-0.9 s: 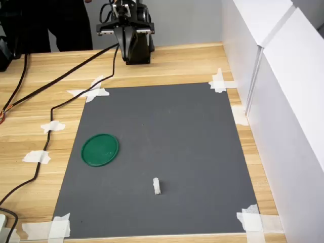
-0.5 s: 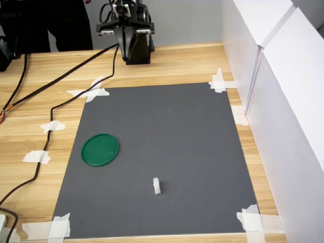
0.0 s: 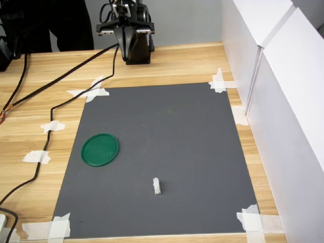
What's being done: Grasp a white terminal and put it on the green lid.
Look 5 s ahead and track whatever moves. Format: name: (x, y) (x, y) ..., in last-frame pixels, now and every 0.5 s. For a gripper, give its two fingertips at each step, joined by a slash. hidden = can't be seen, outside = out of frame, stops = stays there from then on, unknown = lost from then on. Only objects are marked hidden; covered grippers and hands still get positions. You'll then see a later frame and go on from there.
gripper: (127, 61)/(127, 61) (127, 61)/(127, 61) (125, 56)/(125, 56) (122, 51)/(122, 51) (119, 66)/(119, 66) (142, 84)/(121, 92) (152, 120)/(116, 129) (161, 152)/(126, 159) (163, 164)/(129, 171) (163, 169)/(129, 176) (163, 175)/(129, 182)

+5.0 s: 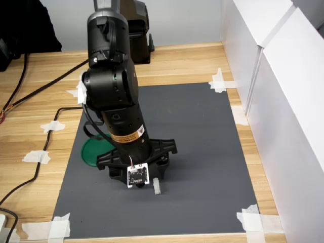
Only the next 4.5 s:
white terminal block: (157, 186) (157, 186) (157, 186) (154, 187) (146, 176) (117, 148) (88, 137) (90, 139) stops
gripper: (163, 175)/(129, 182) (164, 180)/(130, 188) (167, 180)/(136, 188) (156, 185)/(148, 187) (153, 179)/(148, 181) (121, 140)/(116, 141) (93, 135)/(88, 136) (106, 136)/(84, 140) (88, 93)/(86, 93) (121, 62)/(121, 62)

